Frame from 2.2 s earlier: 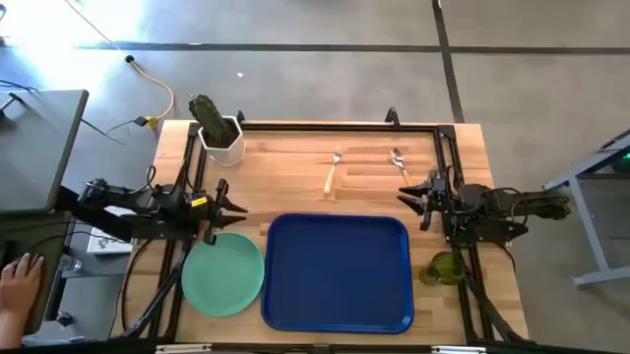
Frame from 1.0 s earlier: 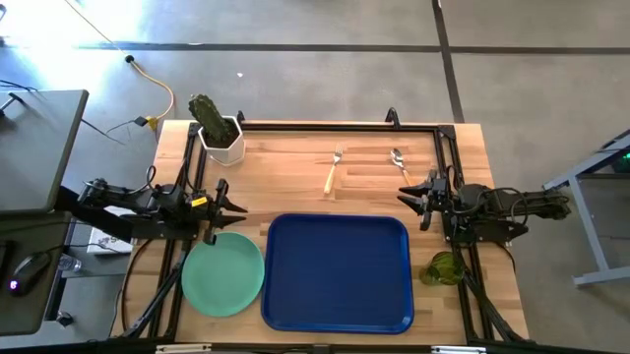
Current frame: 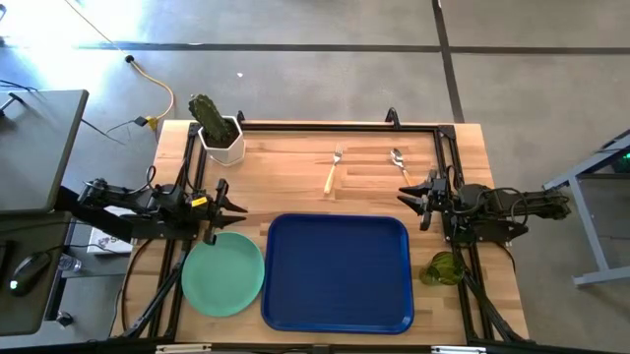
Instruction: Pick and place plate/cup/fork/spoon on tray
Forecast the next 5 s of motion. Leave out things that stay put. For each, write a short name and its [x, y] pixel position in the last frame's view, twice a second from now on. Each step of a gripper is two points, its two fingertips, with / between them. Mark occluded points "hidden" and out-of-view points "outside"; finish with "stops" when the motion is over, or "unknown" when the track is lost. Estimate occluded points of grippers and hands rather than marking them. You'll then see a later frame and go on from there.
robot's right gripper: [397, 196]/[399, 189] [397, 195]/[399, 189] [397, 196]/[399, 189] [398, 193]/[399, 188] [421, 159]/[422, 155] [436, 142]/[438, 138] [433, 135]/[438, 133] [425, 147]/[431, 145] [412, 160]/[418, 159] [404, 169]/[410, 167] [403, 172]/[411, 170]

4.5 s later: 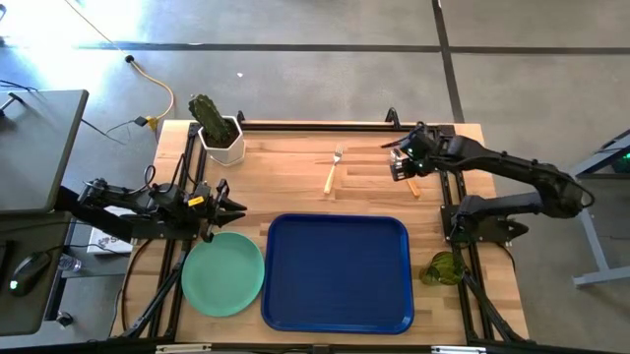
spoon with wooden handle: [405, 171] [405, 171] [405, 171] [405, 171] [405, 171] [405, 171] [404, 171] [404, 172] [404, 172] [401, 176] [396, 181]
robot's right gripper: [404, 169]/[410, 167] [403, 172]/[411, 170] [403, 177]/[412, 174] [405, 182]/[414, 178] [404, 177]/[413, 174] [404, 181]/[413, 178] [405, 182]/[411, 180] [406, 182]/[408, 181] [406, 181]/[407, 180] [402, 185]/[404, 184] [397, 190]/[399, 190]

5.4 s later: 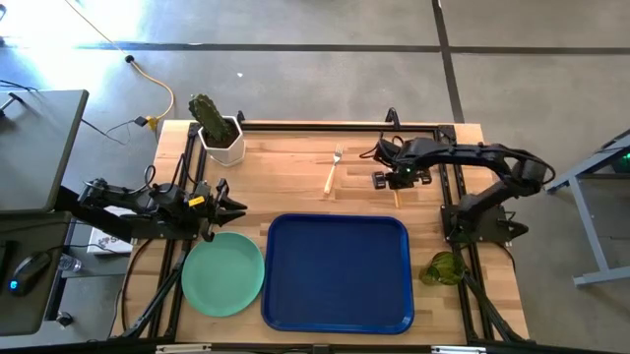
spoon with wooden handle: [394, 180] [390, 183] [384, 184] [380, 203] [377, 228] [373, 247] [377, 262] [386, 267] [392, 269] stops
robot's right gripper: [394, 188]/[396, 188] [390, 192]/[392, 192] [383, 188]/[384, 188] [380, 204]/[382, 204] [374, 234]/[376, 235] [367, 254]/[369, 255] [375, 272]/[377, 273] [387, 278]/[389, 278] stops

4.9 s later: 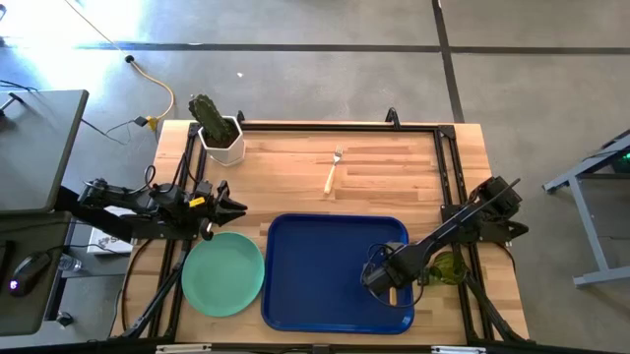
robot's left gripper: [247, 210]/[246, 214] [247, 210]/[246, 214] [247, 210]/[246, 213] [247, 210]/[246, 213] [246, 209]/[245, 213] [240, 206]/[238, 211] [208, 188]/[207, 194] [225, 194]/[224, 200] [240, 190]/[238, 202] [233, 211]/[231, 220] [235, 218]/[233, 228]
robot's right gripper: [390, 280]/[393, 280] [389, 281]/[391, 281] [388, 282]/[392, 282] [385, 282]/[394, 282] [371, 271]/[380, 271] [364, 263]/[372, 264] [359, 259]/[367, 260] [357, 258]/[365, 259] [357, 258]/[365, 259] [353, 245]/[361, 244] [348, 228]/[355, 227]

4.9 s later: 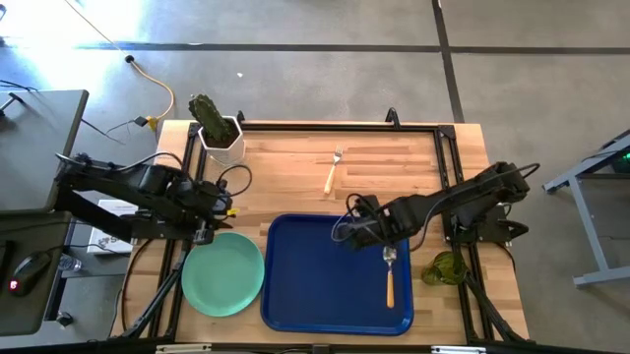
green plate: [222, 274] [222, 274] [222, 274] [222, 274] [222, 274] [222, 275] [222, 276] [222, 273] [241, 268] [277, 262] [303, 260]
robot's left gripper: [235, 218]/[232, 227] [238, 222]/[237, 231] [240, 228]/[236, 237] [244, 232]/[240, 240] [246, 234]/[242, 242] [244, 235]/[241, 242] [239, 238]/[238, 239] [236, 233]/[236, 233] [243, 228]/[243, 228] [259, 223]/[259, 223] [283, 225]/[283, 225]
robot's right gripper: [349, 231]/[357, 230] [342, 213]/[349, 211] [342, 212]/[349, 209] [342, 212]/[348, 209] [341, 212]/[348, 208] [340, 212]/[346, 208] [340, 210]/[346, 207] [340, 209]/[346, 206] [339, 205]/[346, 202] [339, 194]/[346, 191] [339, 163]/[347, 162]

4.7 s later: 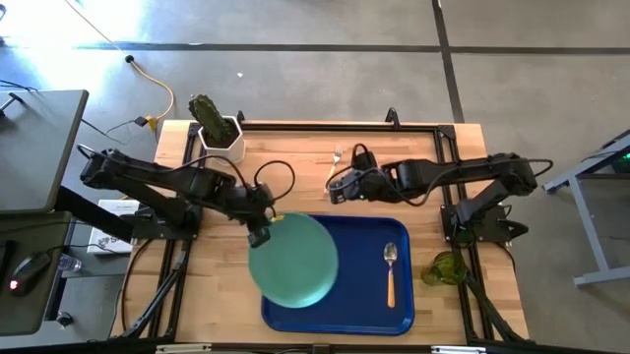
green plate: [293, 260] [309, 260] [325, 261] [330, 255] [335, 250] [334, 267] [334, 271] stops
robot's left gripper: [270, 222]/[270, 222] [288, 225]/[288, 225] [296, 232]/[296, 232] [299, 236]/[299, 236] [298, 236]/[298, 236] [298, 253]/[298, 253] [297, 257]/[297, 257] [299, 262]/[299, 262] stops
robot's right gripper: [340, 182]/[347, 180] [338, 156]/[345, 154] [341, 155]/[348, 152] [350, 162]/[356, 158] [357, 167]/[362, 162] [364, 166]/[369, 161] stops

